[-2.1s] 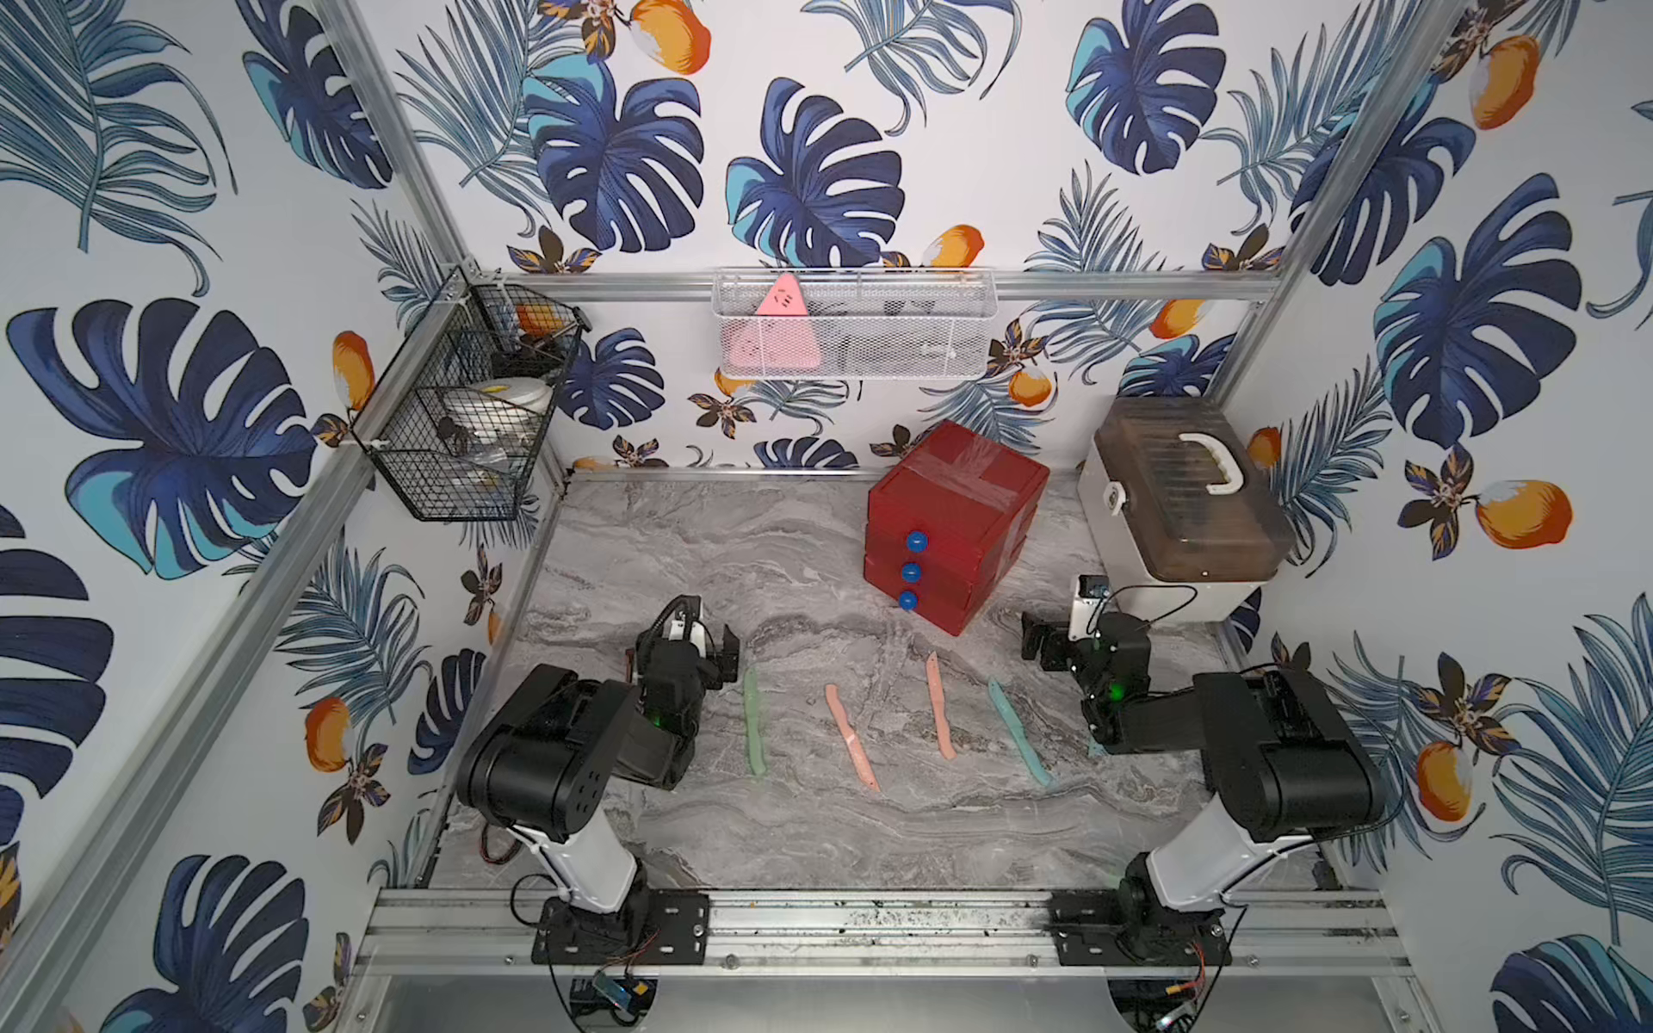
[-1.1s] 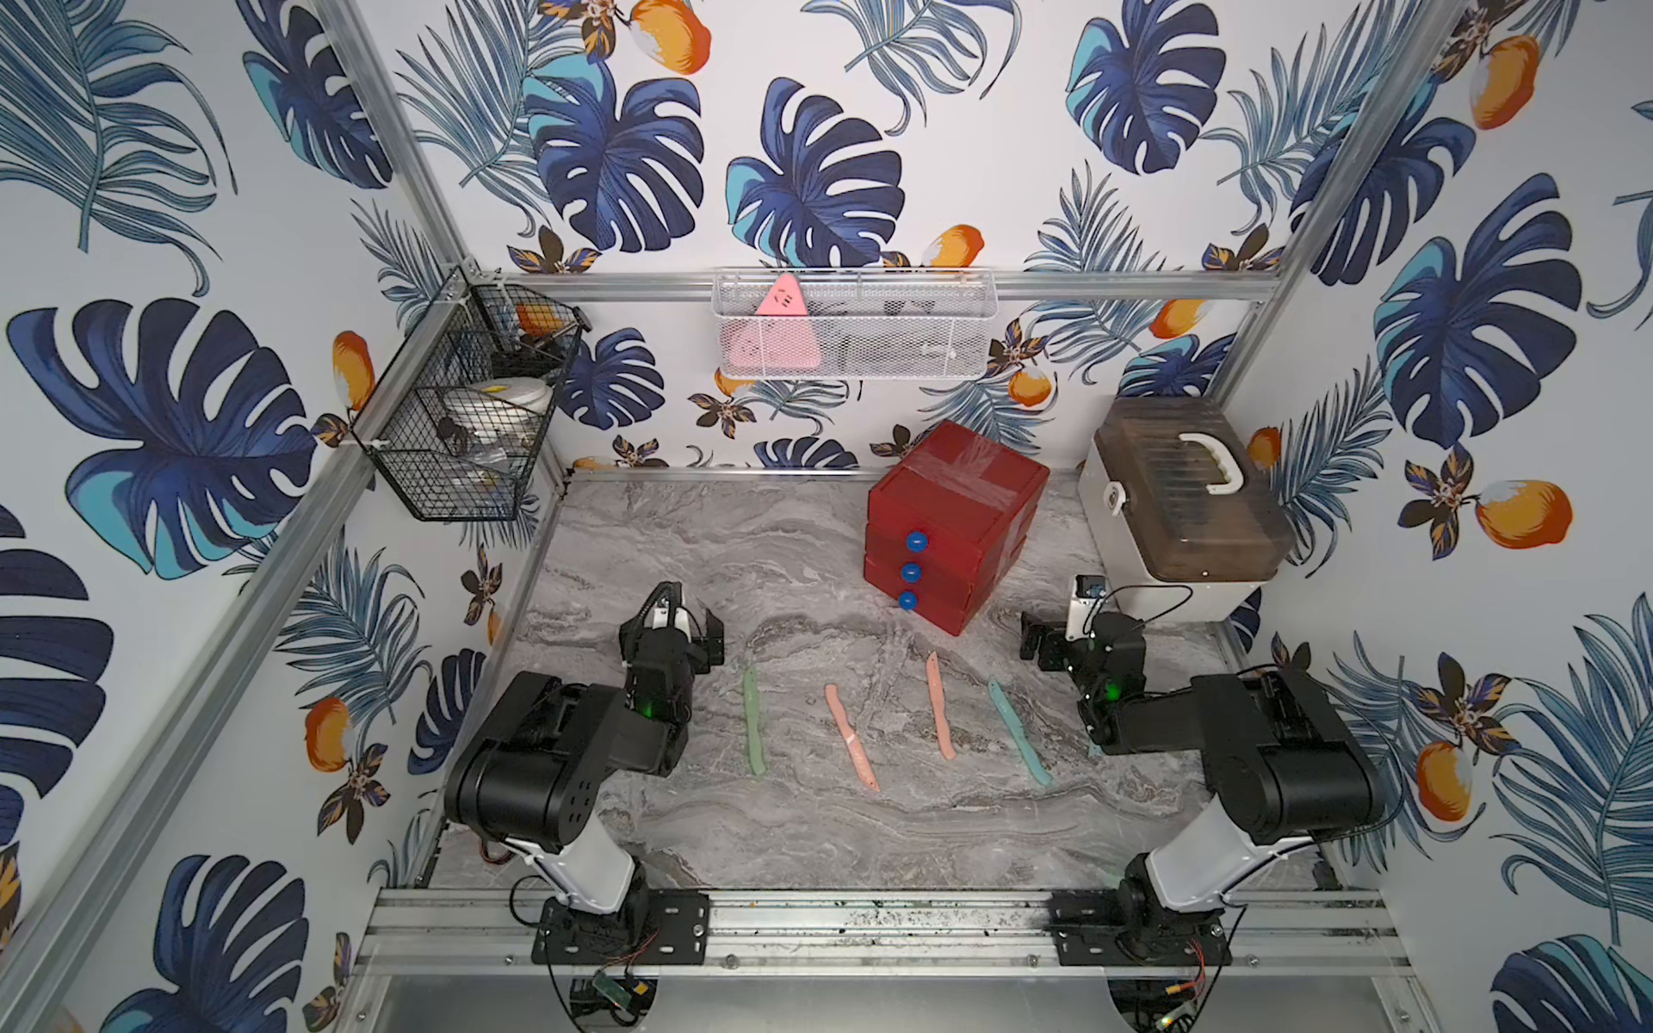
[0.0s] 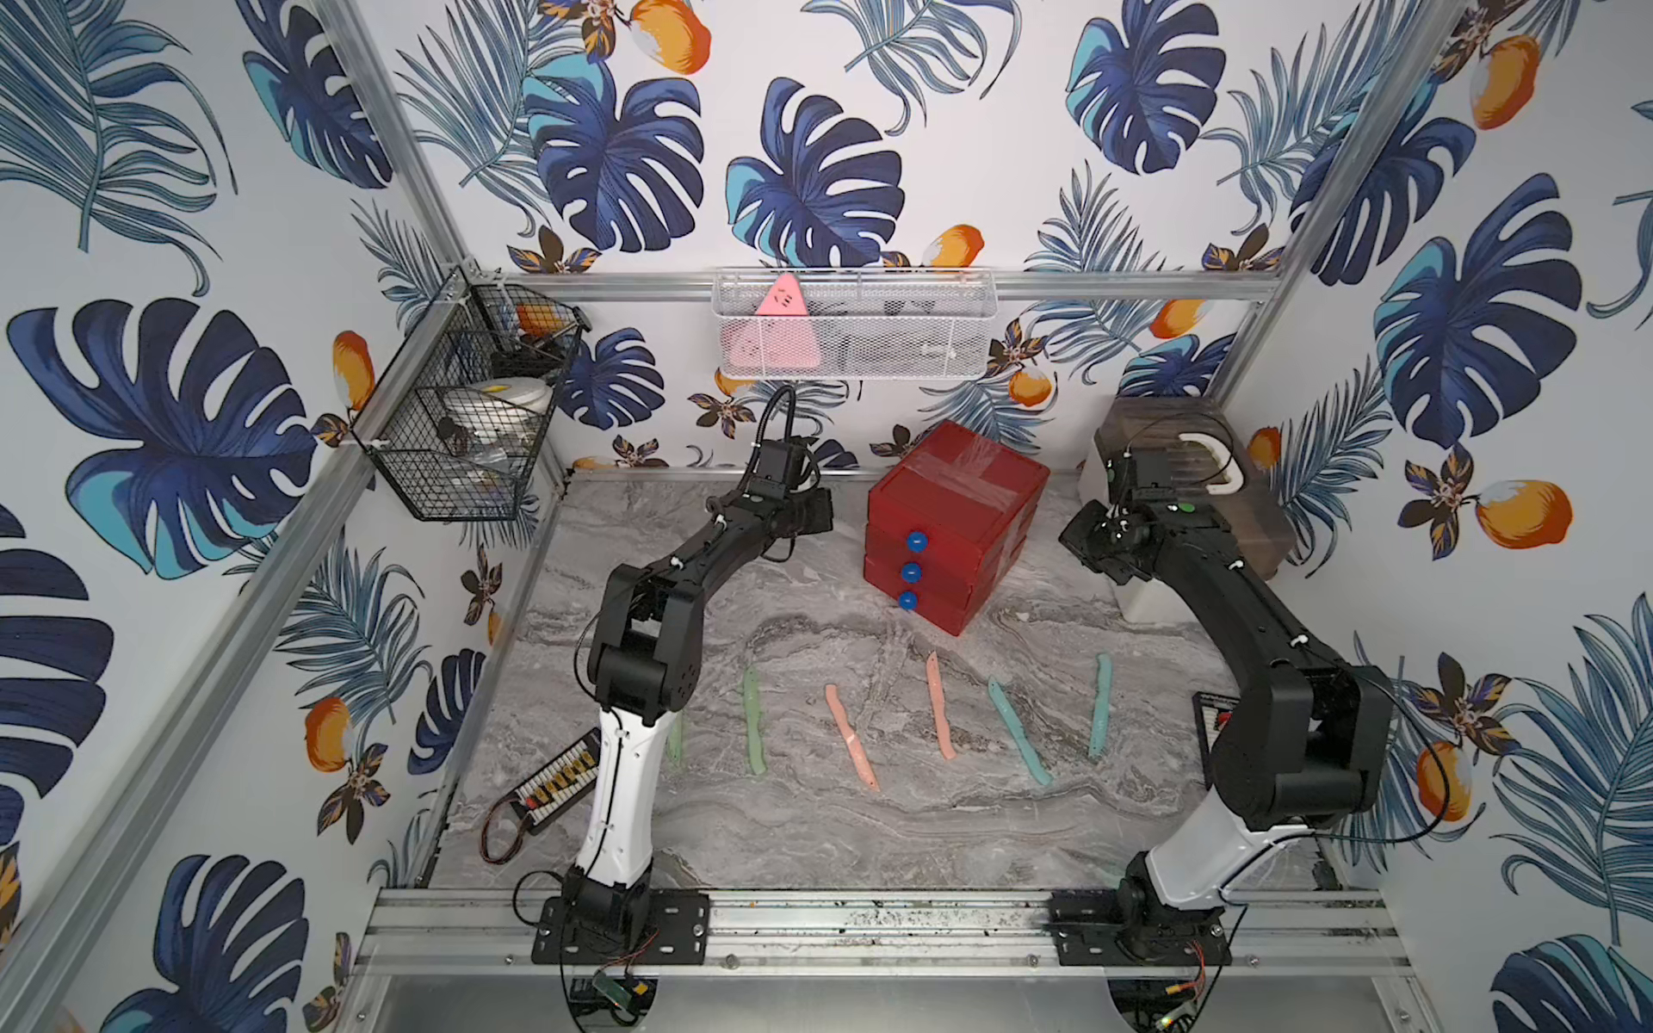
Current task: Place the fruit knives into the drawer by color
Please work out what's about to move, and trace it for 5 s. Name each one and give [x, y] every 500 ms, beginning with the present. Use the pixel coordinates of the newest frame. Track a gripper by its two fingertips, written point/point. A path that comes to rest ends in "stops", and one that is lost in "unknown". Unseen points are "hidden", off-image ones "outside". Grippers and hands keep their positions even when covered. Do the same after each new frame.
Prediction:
red drawer cabinet: [953, 527] [953, 527] [921, 523] [852, 533] [780, 553] stops
red drawer with blue knob: [950, 504] [950, 504] [921, 502] [854, 518] [785, 538] stops
red drawer with blue knob: [948, 535] [948, 535] [916, 533] [853, 549] [787, 569] stops
robot's left gripper: [824, 509]/[826, 509] [863, 514]/[864, 514] [866, 522]/[867, 521] [776, 557]/[777, 556] [736, 592]/[737, 591] [676, 581]/[677, 580] [732, 539]/[735, 538] [763, 528]/[812, 524] [753, 539]/[798, 532] [768, 538]/[770, 537] [769, 541]/[771, 541]
robot's right gripper: [1079, 547]/[1081, 549] [1032, 537]/[1033, 538] [989, 532]/[990, 534] [896, 542]/[897, 543] [840, 543]/[841, 544] [908, 536]/[909, 537] [903, 573]/[904, 574] [852, 565]/[853, 566] [849, 551]/[851, 553] [829, 563]/[843, 604] [809, 564]/[819, 597]

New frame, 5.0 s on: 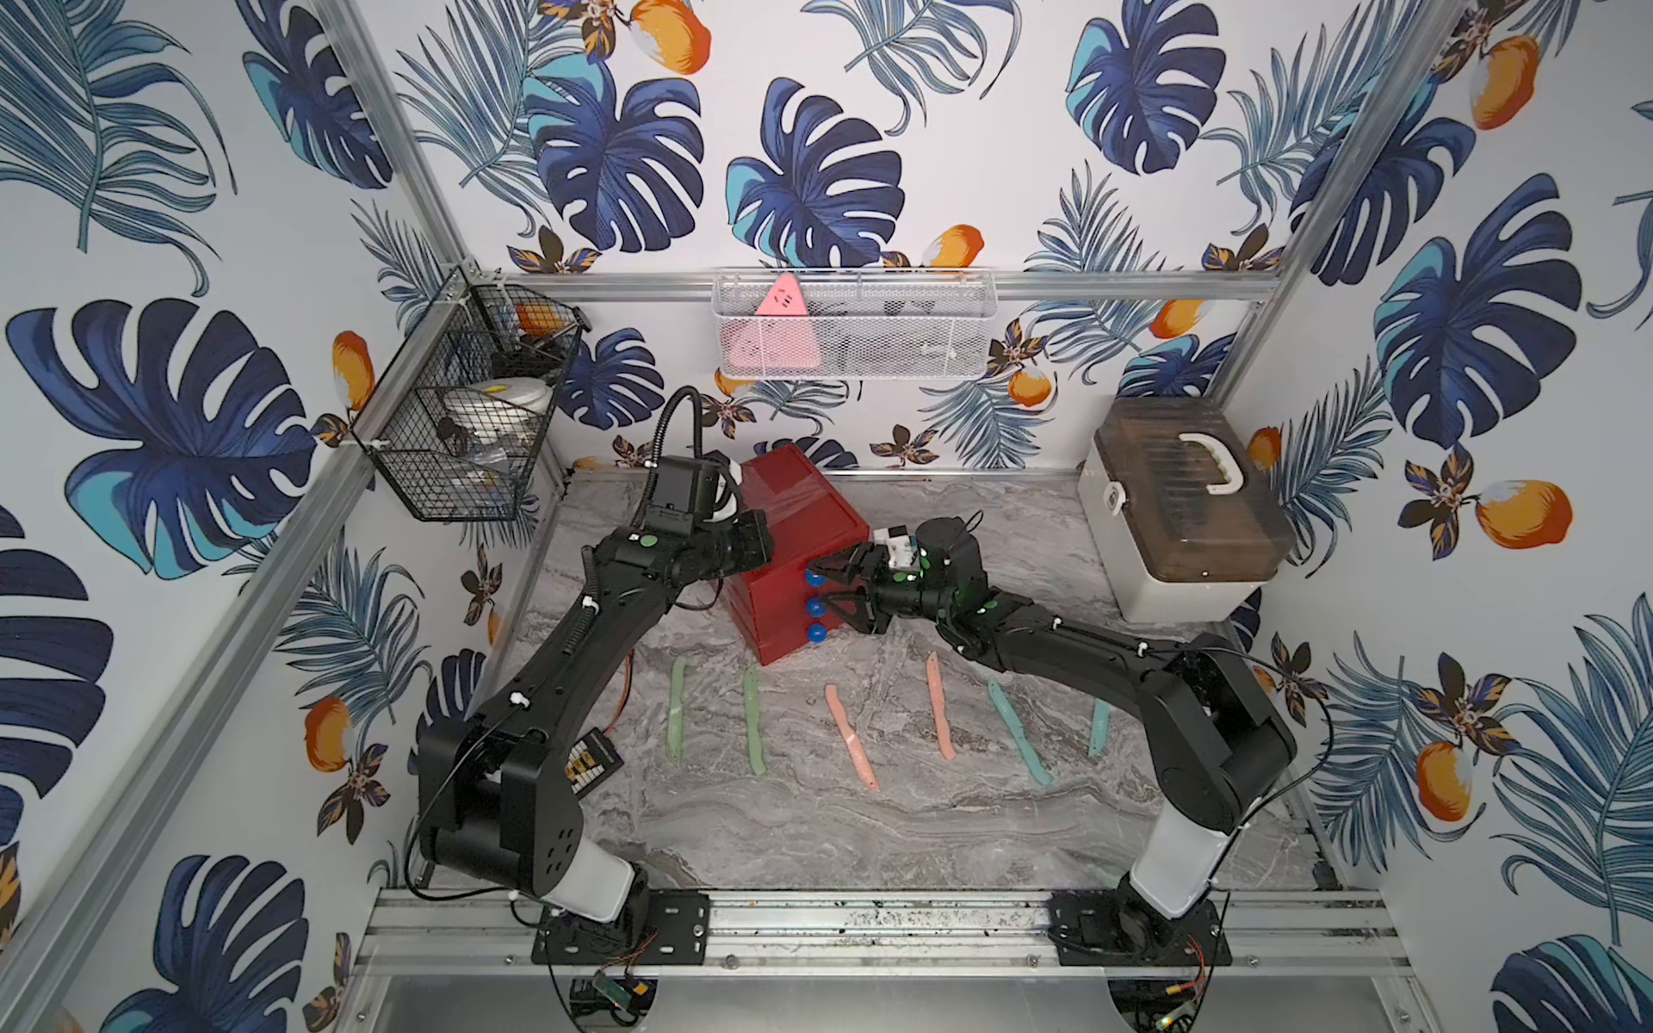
red drawer with blue knob: [785, 532] [785, 532] [793, 545] [807, 566] stops
robot's left gripper: [769, 541]/[771, 541] [769, 540]/[772, 539] [769, 537]/[772, 536] [765, 526]/[766, 526] [765, 521]/[767, 520] [758, 519]/[771, 513] [751, 508]/[817, 502] [729, 682]/[794, 684] [725, 730]/[788, 729] stops
robot's right gripper: [809, 564]/[819, 597] [810, 564]/[815, 584] [811, 566]/[816, 581] [837, 609]/[841, 623] [833, 610]/[838, 627] [851, 619]/[870, 661] [907, 675]/[962, 696] [942, 721]/[986, 723] [930, 728]/[965, 725] [923, 722]/[951, 719] [926, 723]/[947, 721]

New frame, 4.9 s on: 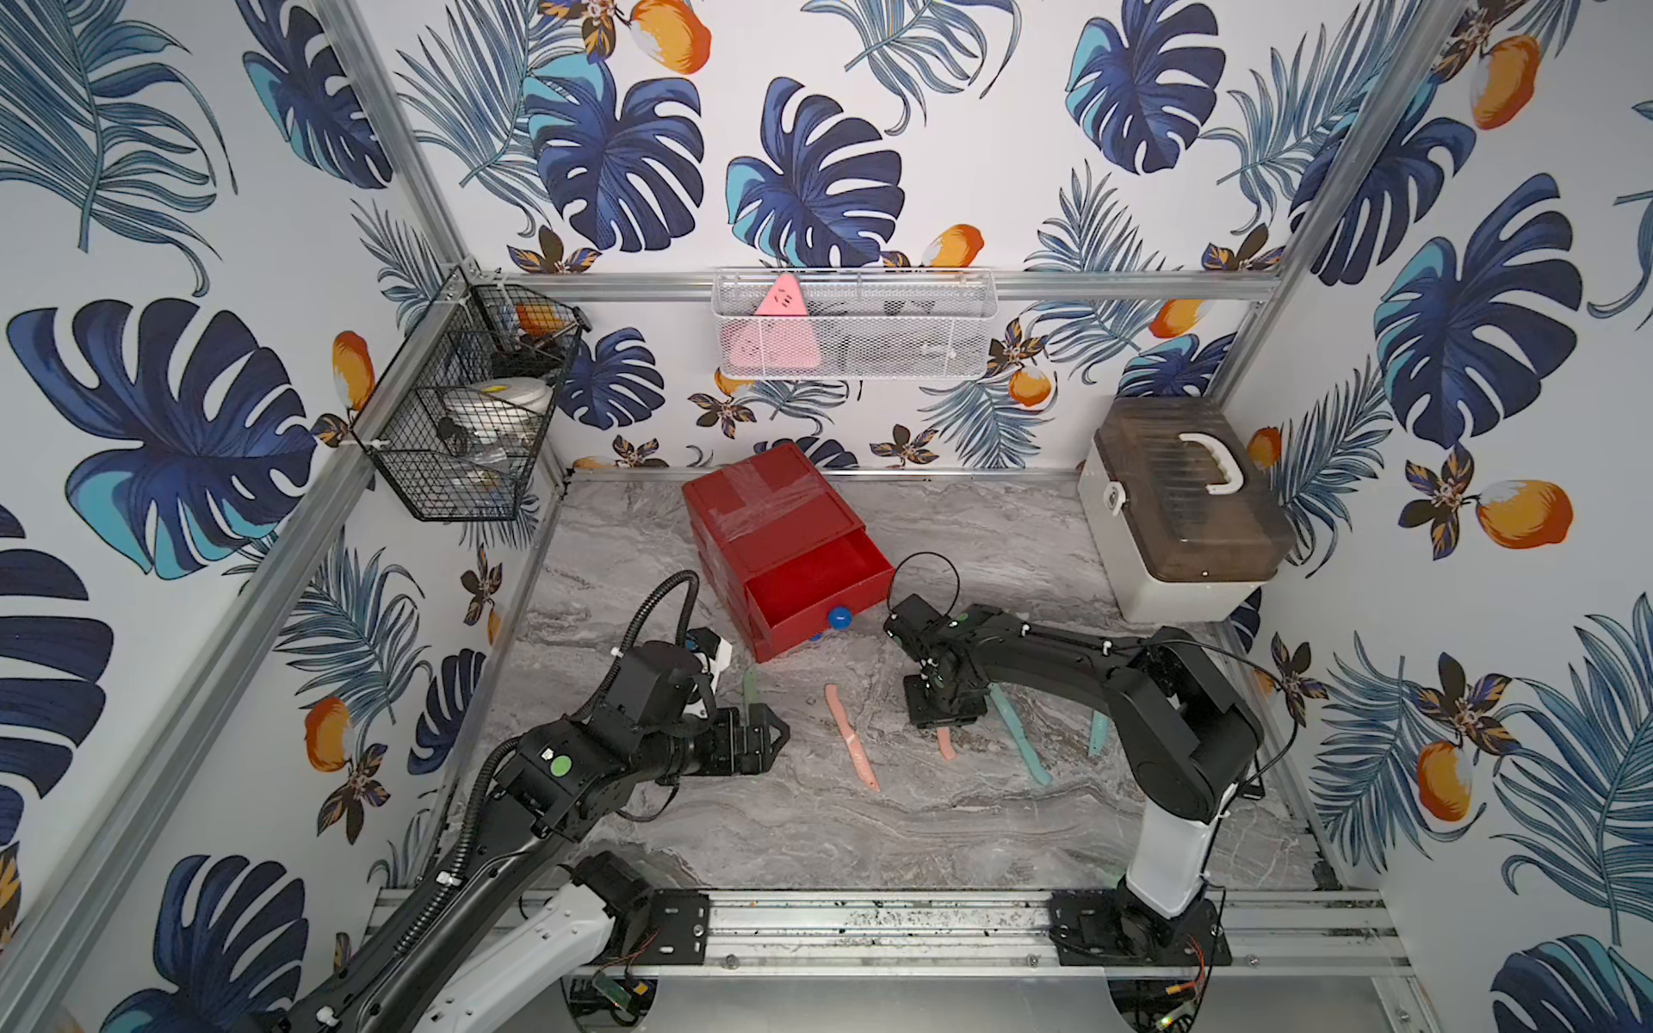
pink fruit knife: [938, 705] [935, 702] [950, 697] [976, 690] [925, 625] [879, 585] [841, 583] [810, 581] stops
robot's left gripper: [726, 735]/[789, 733] [728, 734]/[791, 732] [738, 714]/[802, 712] [757, 663]/[823, 667] [765, 573]/[836, 582] [754, 554]/[829, 561] [741, 571]/[816, 577] [738, 579]/[812, 586] [727, 660]/[796, 669] [728, 721]/[792, 726] [726, 721]/[790, 725]
robot's right gripper: [925, 724]/[948, 721] [935, 720]/[943, 719] [944, 711]/[954, 711] [969, 696]/[980, 697] [956, 636]/[966, 641] [846, 562]/[854, 570] [818, 573]/[824, 583] [805, 539]/[828, 580] [855, 649]/[900, 668] [843, 756]/[894, 747] [831, 744]/[867, 732]

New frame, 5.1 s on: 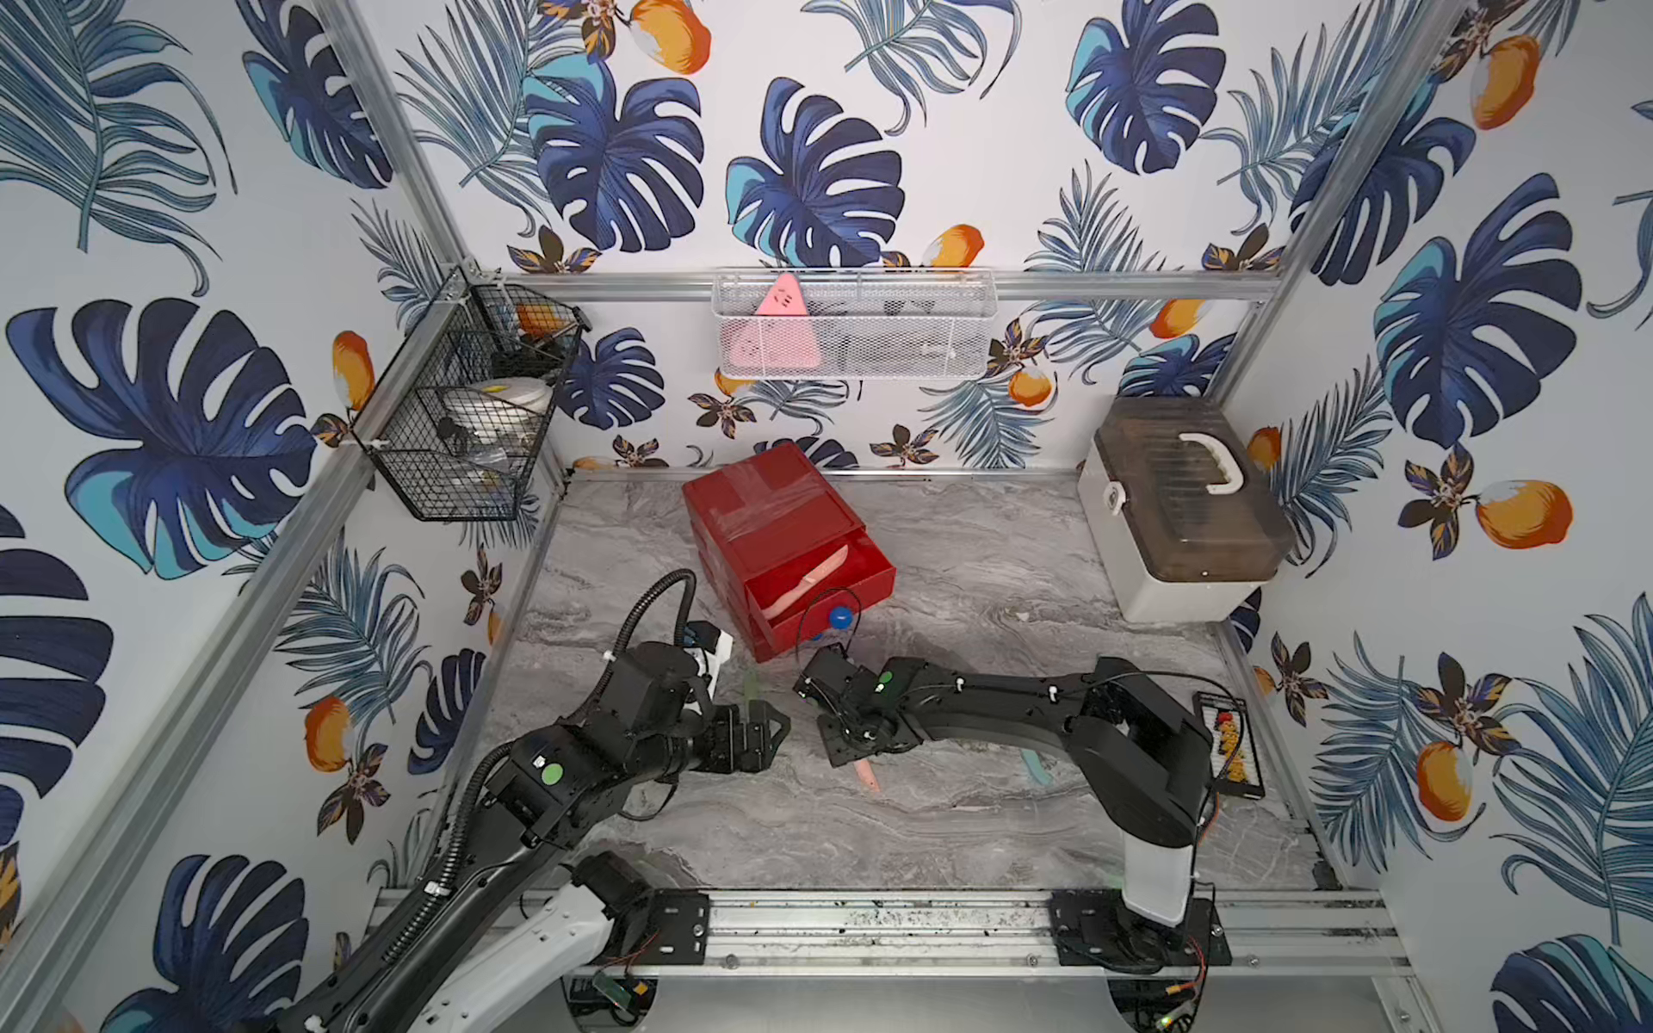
pink fruit knife: [850, 736] [858, 731] [945, 705] [948, 705] [948, 705] [960, 706] [975, 717] [943, 686] [883, 625] [830, 591] [815, 588]
robot's left gripper: [726, 721]/[790, 725] [730, 720]/[795, 724] [762, 699]/[825, 707] [790, 693]/[850, 703] [789, 698]/[849, 709] [792, 698]/[852, 709] [800, 689]/[860, 704] [806, 633]/[869, 654] [752, 548]/[821, 556] [744, 561]/[813, 568] [746, 570]/[813, 575]
robot's right gripper: [832, 744]/[864, 732] [854, 728]/[869, 724] [942, 706]/[955, 706] [943, 705]/[968, 704] [946, 707]/[958, 707] [955, 704]/[966, 704] [976, 723]/[988, 728] [971, 679]/[982, 687] [879, 608]/[889, 617] [817, 566]/[825, 577] [803, 549]/[823, 579]

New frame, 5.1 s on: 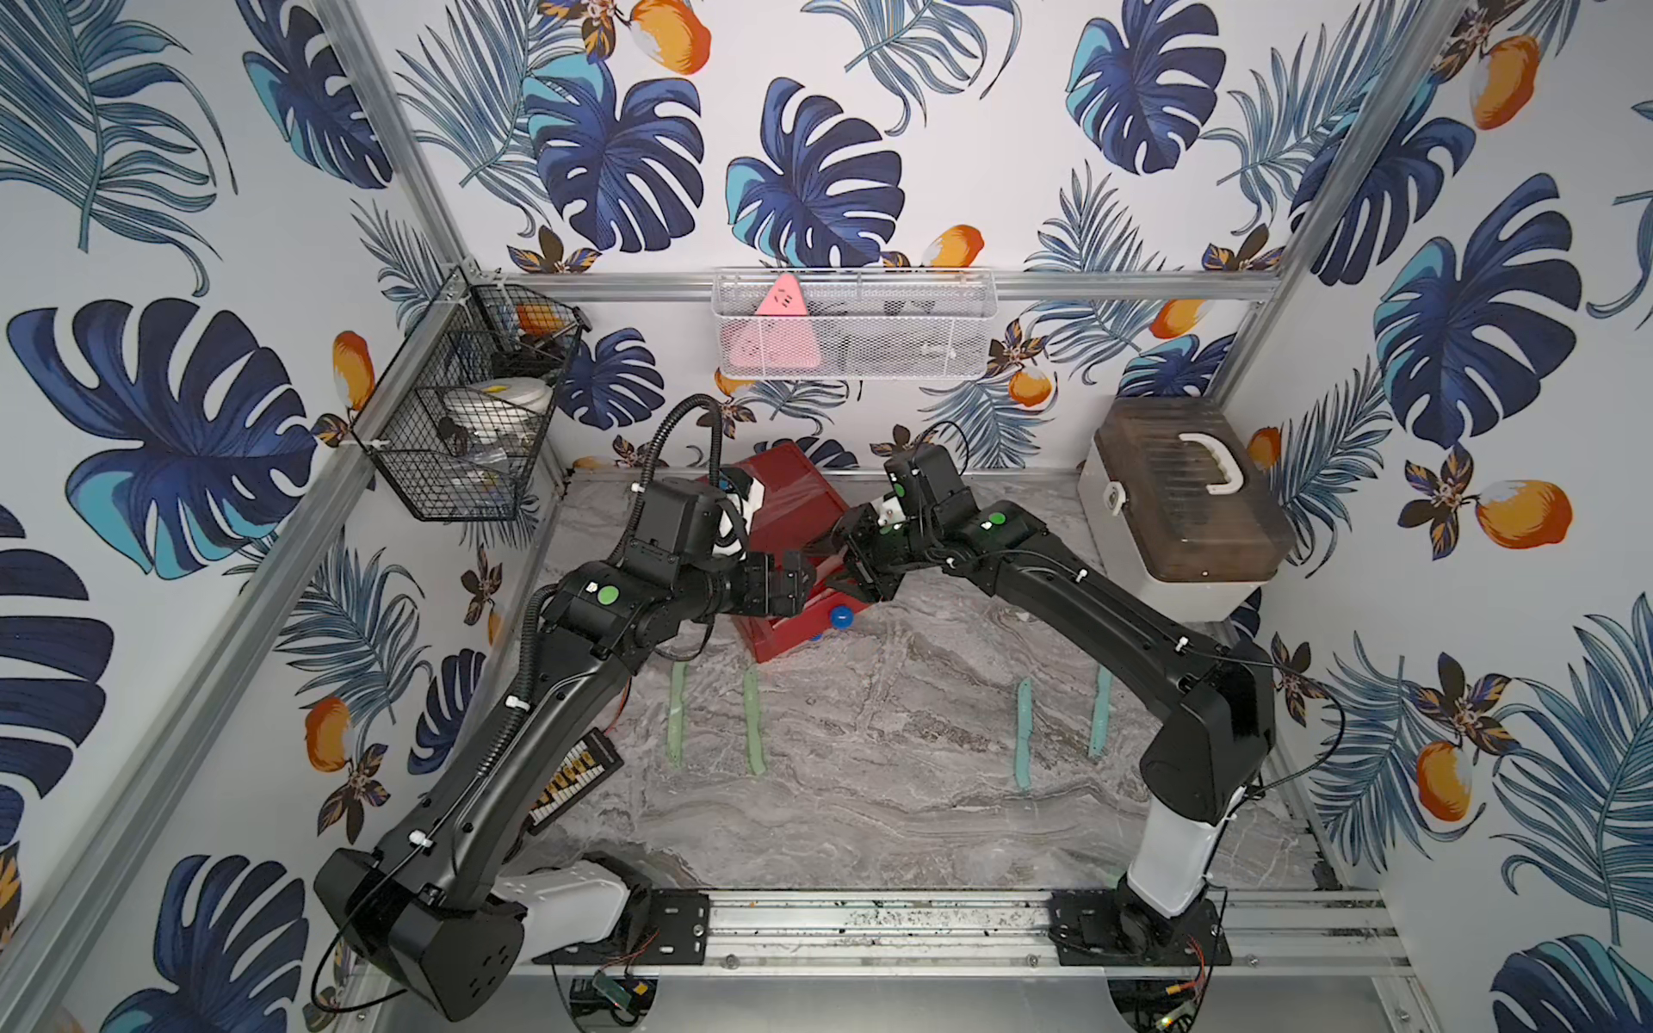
red drawer with blue knob: [811, 576] [811, 576] [807, 570] [792, 547] [784, 534] stops
red drawer with blue knob: [785, 563] [785, 563] [785, 563] [785, 563] [785, 563] [785, 563] [785, 563] [788, 570] [798, 586] stops
robot's left gripper: [748, 569]/[815, 574] [770, 511]/[833, 511] [779, 511]/[782, 511] [785, 511]/[787, 511] [784, 512]/[786, 512] [783, 509]/[785, 509] [782, 513]/[784, 513] [781, 514]/[784, 514] [782, 514]/[784, 514] [782, 513]/[784, 512] [747, 512]/[802, 501]
robot's right gripper: [803, 548]/[824, 580] [862, 595]/[864, 597] [857, 604]/[858, 605] [832, 583]/[833, 585] [815, 580]/[816, 581] [810, 604]/[830, 638] [804, 595]/[815, 623] [808, 598]/[812, 606] [823, 622]/[828, 635] [823, 631]/[841, 666] [860, 609]/[886, 650]

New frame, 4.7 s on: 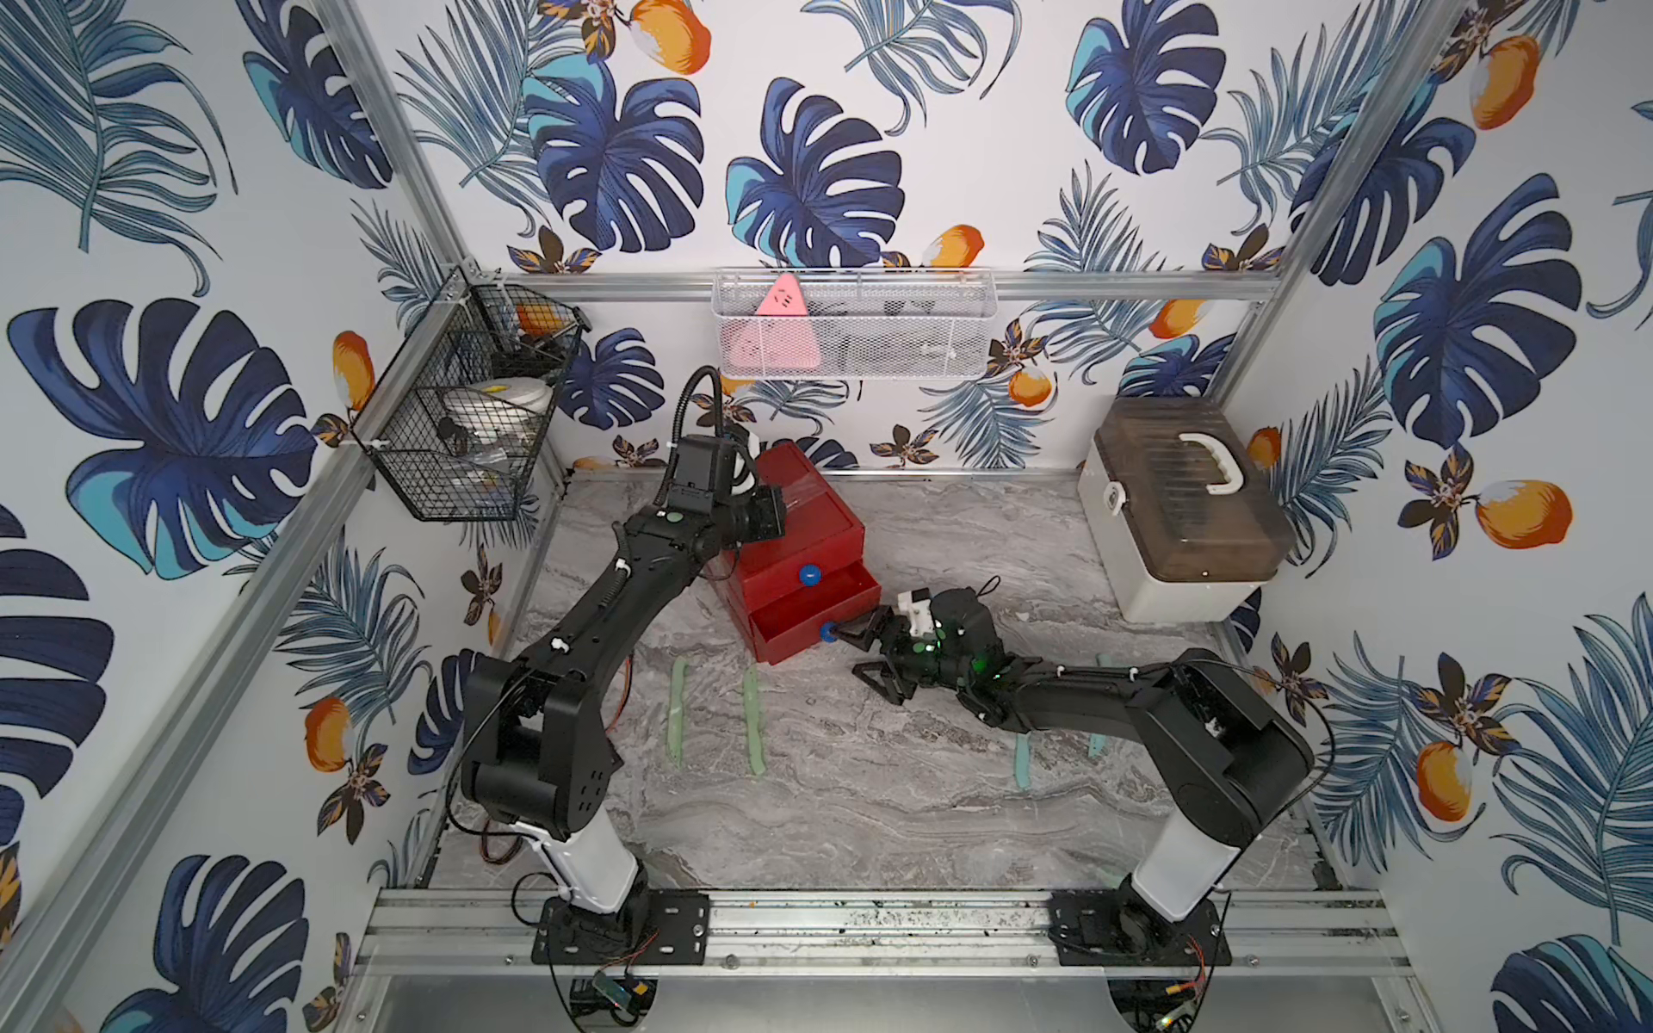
robot's left gripper: [780, 512]/[783, 511] [742, 497]/[804, 485] [852, 583]/[916, 596] [916, 733]/[974, 758] [909, 738]/[968, 761] [902, 742]/[960, 764] [897, 746]/[955, 768] [891, 752]/[948, 775] stops
robot's right gripper: [833, 628]/[853, 668] [907, 584]/[944, 624] [992, 625]/[1049, 650] [1010, 702]/[1054, 714] [1009, 737]/[1048, 748] [1014, 751]/[1039, 758] [1009, 735]/[1037, 742] [1008, 741]/[1033, 746] [1010, 742]/[1023, 745] [1011, 740]/[1020, 741] [999, 727]/[1008, 729]

